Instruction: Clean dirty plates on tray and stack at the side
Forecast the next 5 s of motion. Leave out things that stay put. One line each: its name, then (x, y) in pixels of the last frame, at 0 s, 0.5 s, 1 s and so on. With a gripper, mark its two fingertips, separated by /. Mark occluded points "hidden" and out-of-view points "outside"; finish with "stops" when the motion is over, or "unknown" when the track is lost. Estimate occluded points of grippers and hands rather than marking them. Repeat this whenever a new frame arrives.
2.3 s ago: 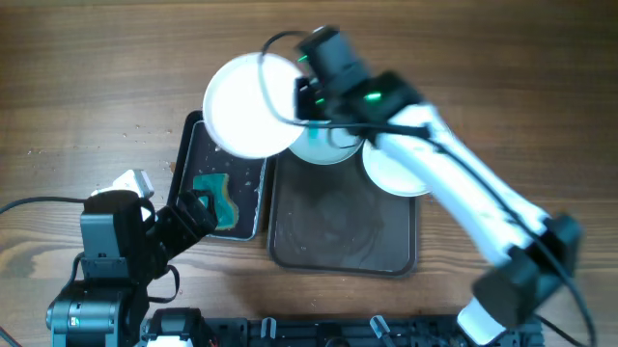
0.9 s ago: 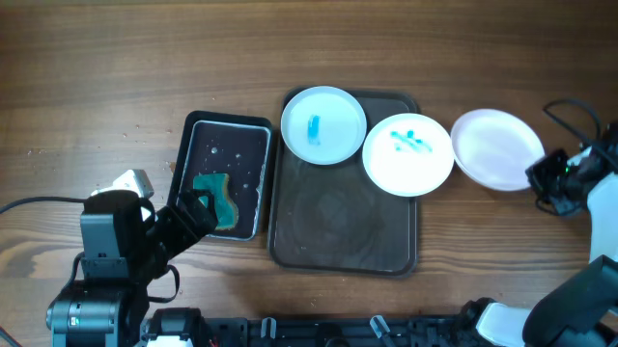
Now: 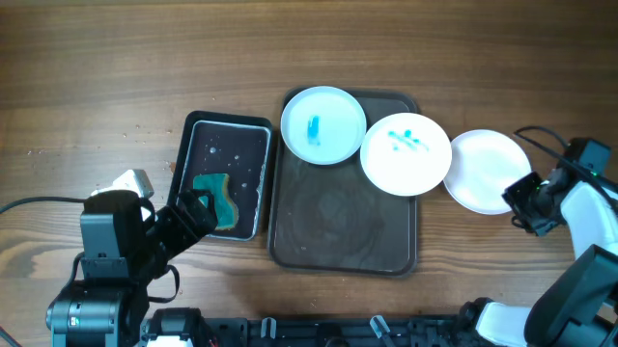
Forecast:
white plate: (406, 154) (406, 154) (406, 154) (391, 169) (370, 188) (338, 216) (338, 216) (334, 213) (330, 212) (326, 215) (323, 209)
robot's right gripper: (506, 201)/(519, 218) (482, 170)/(497, 182) (438, 155)/(456, 159) (451, 175)/(452, 175) (408, 176)/(408, 176) (372, 199)/(385, 192) (386, 213)/(396, 214) (376, 247)/(384, 251) (363, 251)/(374, 256) (361, 238)/(366, 241) (365, 211)/(367, 211)

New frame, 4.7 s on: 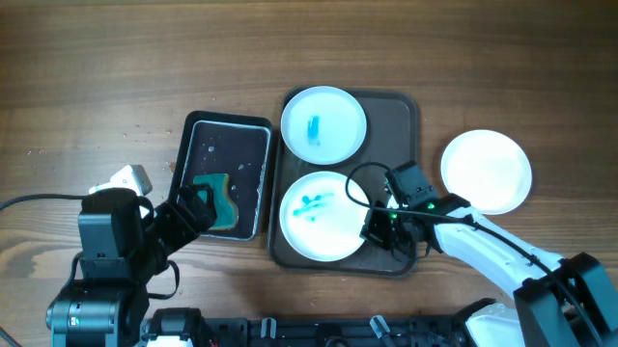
white plate: (324, 216) (325, 209) (331, 209) (338, 210) (344, 211) stops
robot's left gripper: (166, 216)/(208, 189) (175, 216)/(218, 192) (191, 217)/(236, 197) (191, 217)/(237, 199) (190, 218)/(236, 200) (201, 210)/(228, 198) (218, 206)/(218, 206) (204, 200)/(225, 191) (217, 207)/(217, 207) (208, 210)/(223, 204) (216, 207)/(216, 207)
robot's right gripper: (362, 235)/(362, 235) (370, 203)/(374, 202) (360, 216)/(376, 219) (372, 216)/(372, 216) (375, 208)/(396, 206) (367, 199)/(389, 197) (367, 208)/(387, 206) (366, 208)/(386, 207) (358, 210)/(394, 207) (358, 210)/(394, 207) (363, 210)/(407, 216)

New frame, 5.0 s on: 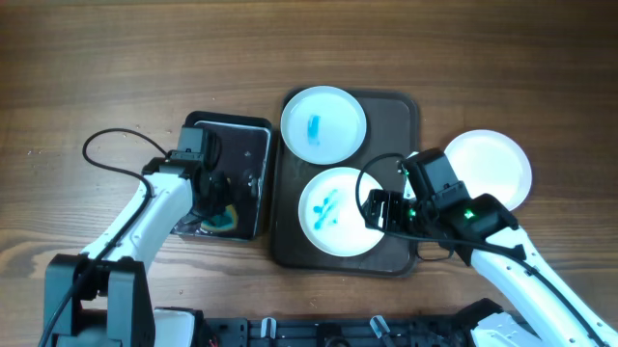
white plate: (344, 211) (344, 211) (344, 210) (347, 205) (347, 205) (348, 203) (350, 201) (351, 199) stops
green and yellow sponge: (218, 205) (242, 176) (281, 173) (323, 191) (341, 197) (351, 201) (362, 205) (364, 203) (362, 197) (356, 196) (344, 201)
robot's left gripper: (216, 207)/(216, 207) (225, 170)/(225, 170) (282, 176)/(282, 176) (329, 190)/(329, 190) (332, 202)/(332, 202) (314, 197)/(314, 197) (374, 210)/(374, 210) (336, 213)/(337, 213) (317, 197)/(317, 197) (379, 206)/(379, 206) (342, 203)/(343, 203)
robot's right gripper: (363, 210)/(407, 216) (391, 195)/(411, 199) (383, 211)/(388, 211) (388, 208)/(389, 208) stops

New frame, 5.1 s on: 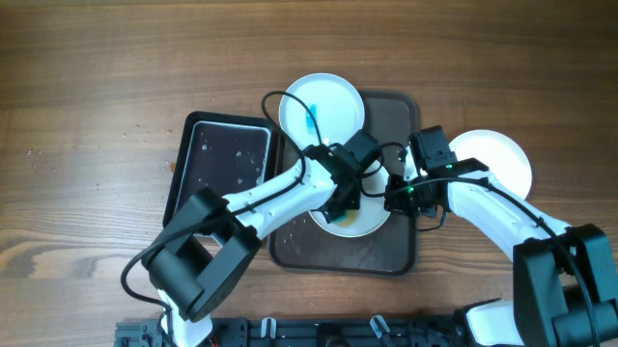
white plate: (349, 195) (348, 195) (348, 195) (348, 195) (348, 195) (348, 197) (347, 196) (333, 190) (293, 177) (254, 164) (240, 143)
green and yellow sponge: (343, 201) (324, 197) (320, 201) (320, 202) (318, 205) (287, 198) (230, 185) (218, 194) stops
robot's left gripper: (335, 202)/(335, 202) (310, 190)/(310, 190) (283, 180)/(283, 180) (297, 181)/(318, 183) (319, 199)/(321, 199) (297, 192)/(298, 192) (218, 176)/(218, 176) (202, 191)/(221, 185) (170, 191)/(219, 171) (167, 208)/(217, 188) (167, 209)/(217, 189)
robot's right gripper: (390, 204)/(390, 204) (389, 204)/(390, 204) (390, 205)/(390, 205) (389, 205)/(390, 205) (389, 205)/(389, 205) (389, 205)/(389, 205) (389, 203)/(389, 203) (391, 200)/(391, 200) (357, 166)/(357, 166) (285, 148)/(285, 148) (273, 132)/(273, 131)

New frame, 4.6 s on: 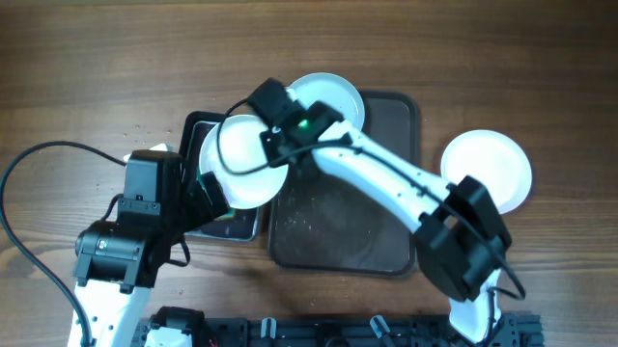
white plate: (243, 161) (239, 137) (241, 121) (245, 114) (246, 113) (245, 112) (243, 111) (239, 111) (232, 124) (262, 119) (407, 92)
robot's right gripper: (283, 145)/(283, 145) (275, 124)/(276, 124) (278, 105)/(278, 105) (275, 101)/(275, 100) (275, 99)/(275, 99) (274, 98)/(274, 98) (271, 98)/(271, 97) (263, 92)/(264, 92) (261, 117)/(262, 116) (295, 109)/(296, 109) (471, 87)/(471, 87)

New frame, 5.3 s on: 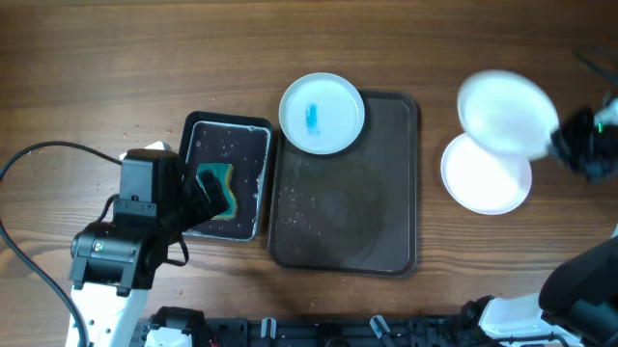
white plate: (508, 114) (491, 161) (487, 171) stops
pale plate with blue streak: (322, 114) (322, 114) (323, 117) (325, 124) (328, 131) (349, 153) (345, 180) (344, 186) stops
robot's left gripper: (167, 206)/(216, 185) (167, 206)/(216, 185) (167, 206)/(216, 185) (167, 206)/(216, 186) (167, 206)/(216, 186) (167, 206)/(216, 186) (167, 207)/(216, 186) (167, 207)/(216, 186) (190, 201)/(237, 183) (206, 208)/(229, 197) (217, 211)/(226, 208)
robot's right gripper: (546, 146)/(547, 147) (518, 189)/(531, 208) (447, 124)/(475, 131) (356, 112)/(382, 108) (364, 123)/(364, 123) (402, 149)/(402, 150) (385, 195)/(386, 195) (379, 199)/(391, 203) (378, 172)/(394, 171) (377, 177)/(396, 176) (377, 178)/(395, 177)

